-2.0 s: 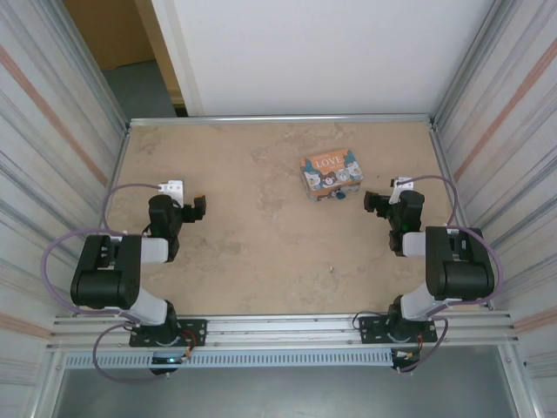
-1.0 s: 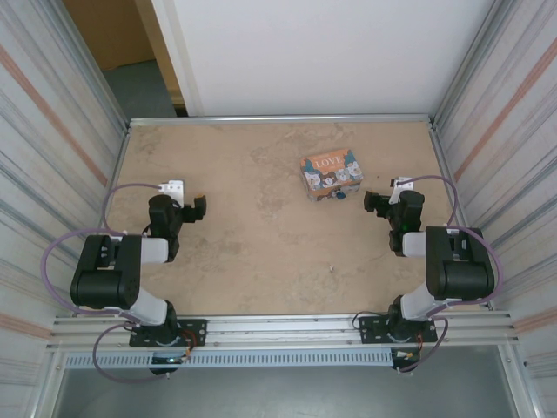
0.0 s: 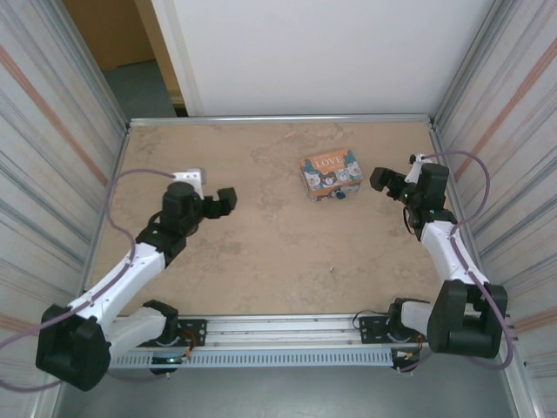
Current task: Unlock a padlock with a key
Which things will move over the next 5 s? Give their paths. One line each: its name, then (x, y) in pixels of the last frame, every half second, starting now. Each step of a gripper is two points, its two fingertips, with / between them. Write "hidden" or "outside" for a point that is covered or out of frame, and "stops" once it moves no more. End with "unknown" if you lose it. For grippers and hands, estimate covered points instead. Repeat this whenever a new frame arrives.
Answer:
orange LOVE tin box: (331, 174) (331, 174) (331, 174) (329, 175) (318, 180) (301, 195) (288, 209) stops
small blue padlock: (340, 195) (340, 195) (340, 195) (338, 196) (321, 201) (294, 216) (279, 231) stops
robot's left gripper: (197, 189)/(226, 186) (256, 187)/(283, 185) (288, 179)/(312, 174) (299, 179)/(322, 173) (292, 174)/(314, 168) (271, 183)/(294, 176) (257, 198)/(281, 191) (247, 188)/(272, 182) (225, 209)/(251, 205) (230, 242)/(255, 236) (233, 241)/(258, 235)
robot's right gripper: (378, 172)/(404, 181) (363, 166)/(383, 177) (355, 159)/(373, 170) (339, 161)/(357, 169) (329, 177)/(347, 184) (305, 204)/(324, 207) (292, 222)/(313, 222) (308, 214)/(332, 216) (325, 226)/(348, 228) (336, 258)/(352, 259) (332, 270)/(343, 271)

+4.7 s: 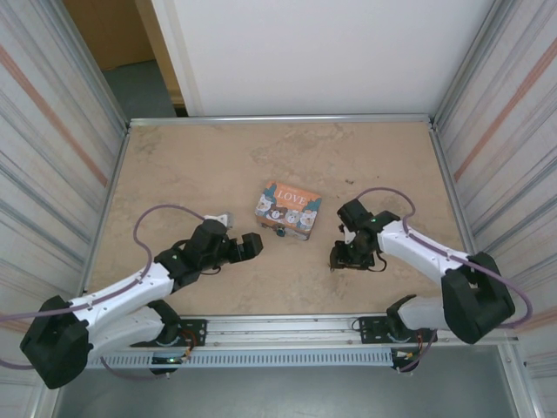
small metal key: (331, 267) hidden hidden hidden (304, 240) (292, 225) (291, 225) (290, 225) (283, 218) (278, 217) (275, 219)
robot's left gripper: (233, 242)/(258, 237) (232, 241)/(257, 235) (230, 245)/(255, 238) (232, 241)/(256, 234) (249, 226)/(267, 224) (278, 212)/(290, 212) (286, 212)/(293, 212) (290, 212)/(291, 212) (282, 212)/(282, 212) (261, 207)/(262, 207) (266, 212)/(266, 212)
robot's right gripper: (336, 266)/(348, 267) (331, 271)/(341, 271) (334, 269)/(335, 269) (325, 262)/(325, 262) (307, 239)/(308, 239) (300, 225)/(300, 226) (297, 225)/(297, 225) (295, 227)/(295, 227) (299, 223)/(305, 225) (294, 221)/(298, 218) (277, 228)/(280, 224)

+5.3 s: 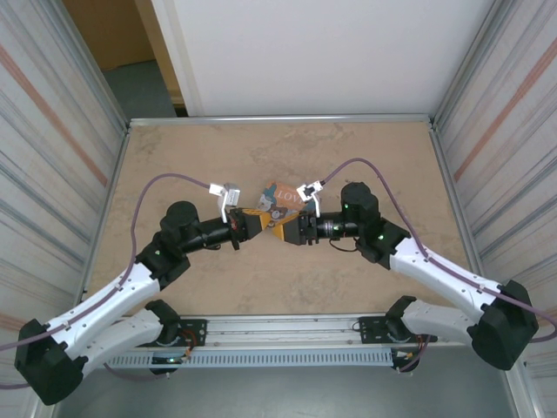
small metal key: (273, 220) (273, 220) (273, 220) (281, 219) (288, 217) (295, 216) (294, 215) (289, 217) stops
robot's left gripper: (267, 211)/(267, 211) (269, 211)/(269, 211) (269, 211)/(269, 211) (266, 209)/(270, 213) (239, 211)/(256, 216) (236, 233)/(257, 234) (253, 233)/(273, 233) (264, 230)/(280, 231) (267, 228)/(281, 229) stops
robot's right gripper: (274, 229)/(277, 226) (271, 227)/(273, 225) (271, 225)/(272, 225) (275, 227)/(275, 227) (286, 223)/(286, 223) (299, 217)/(299, 217) (298, 214)/(298, 214) (294, 216)/(294, 216) stops

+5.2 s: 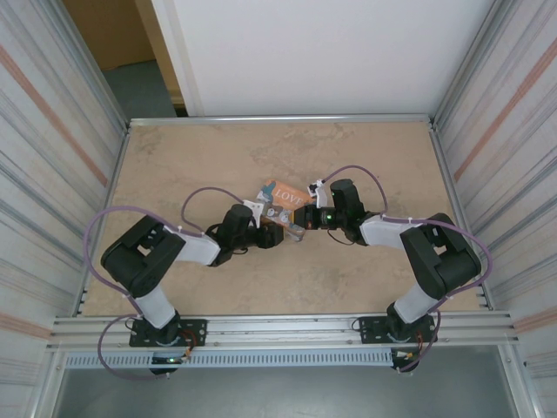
orange LOVE tin box: (285, 209) (285, 209) (288, 209) (292, 210) (296, 210) (298, 210) stops
small metal key: (286, 218) (286, 218) (293, 222) (301, 227) (307, 235) (310, 256) (307, 248) (305, 243) (305, 240) (304, 238) (303, 236)
robot's left gripper: (271, 226)/(283, 227) (276, 227)/(286, 229) (278, 227)/(284, 227) (278, 226)/(284, 226) (286, 227)/(292, 226) (292, 229)/(297, 228) (296, 230)/(300, 228) stops
robot's right gripper: (290, 218)/(290, 218) (290, 218)/(290, 218) (290, 218)/(290, 218) (294, 222)/(294, 222) (313, 234)/(313, 234) (314, 258)/(314, 258) (309, 253)/(309, 253) (308, 248)/(308, 248) (308, 247)/(308, 247) stops

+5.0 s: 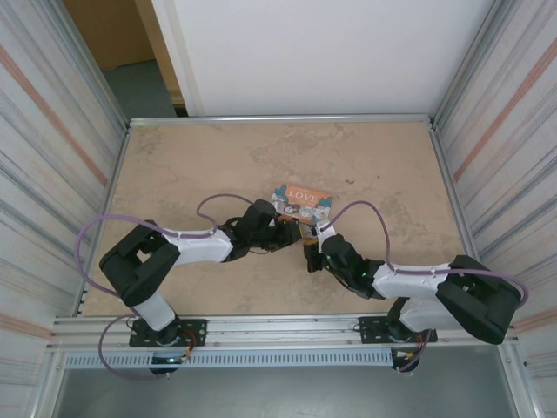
small metal key: (303, 236) (303, 236) (302, 235) (303, 234) (302, 233) (302, 229) (301, 223) (300, 227) (300, 237) (299, 237) (295, 236)
robot's left gripper: (297, 232)/(302, 230) (298, 232)/(302, 230) (298, 232)/(302, 230) (298, 230)/(302, 227) (297, 230)/(301, 228) (297, 226)/(301, 223) (299, 219)/(302, 216) (297, 223)/(301, 219) (296, 239)/(304, 233) (280, 239)/(290, 232) (273, 240)/(281, 232)
robot's right gripper: (306, 244)/(306, 244) (306, 243)/(307, 243) (307, 242)/(307, 242) (306, 239)/(306, 239) (304, 240)/(304, 240) (303, 234)/(303, 234) (303, 224)/(303, 224) (302, 228)/(302, 228) (303, 240)/(303, 240) (301, 240)/(301, 240) (296, 237)/(296, 237)

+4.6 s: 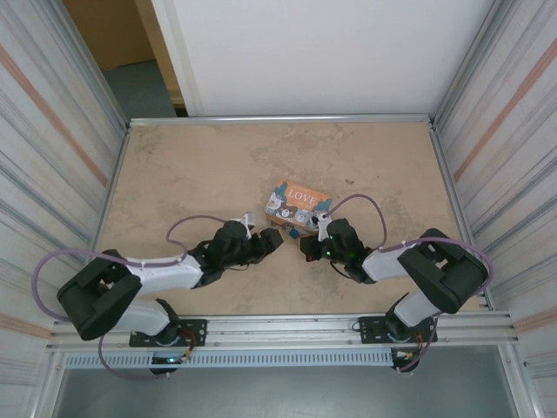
orange LOVE tin box: (298, 207) (294, 205) (294, 205) (294, 205) (294, 205) (294, 205) (295, 204) (295, 205) (293, 210) (290, 215) (288, 219)
small blue padlock: (293, 233) (289, 230) (289, 231) (290, 231) (290, 231) (291, 232) (291, 231) (290, 232) (287, 237) (284, 242) (282, 246)
robot's left gripper: (274, 241)/(283, 234) (275, 240)/(282, 232) (276, 236)/(280, 229) (275, 237)/(278, 230) (281, 233)/(284, 226) (286, 229)/(288, 223) (289, 225)/(290, 223) (288, 226)/(289, 224) (286, 224)/(286, 223) (280, 235)/(281, 233) (276, 239)/(277, 237)
robot's right gripper: (300, 239)/(300, 239) (295, 237)/(296, 237) (295, 238)/(295, 238) (295, 239)/(295, 239) (295, 238)/(295, 238) (294, 239)/(295, 239) (294, 238)/(294, 238) (298, 231)/(304, 233) (310, 226)/(327, 225) (310, 229)/(333, 212) (301, 252)/(315, 223)

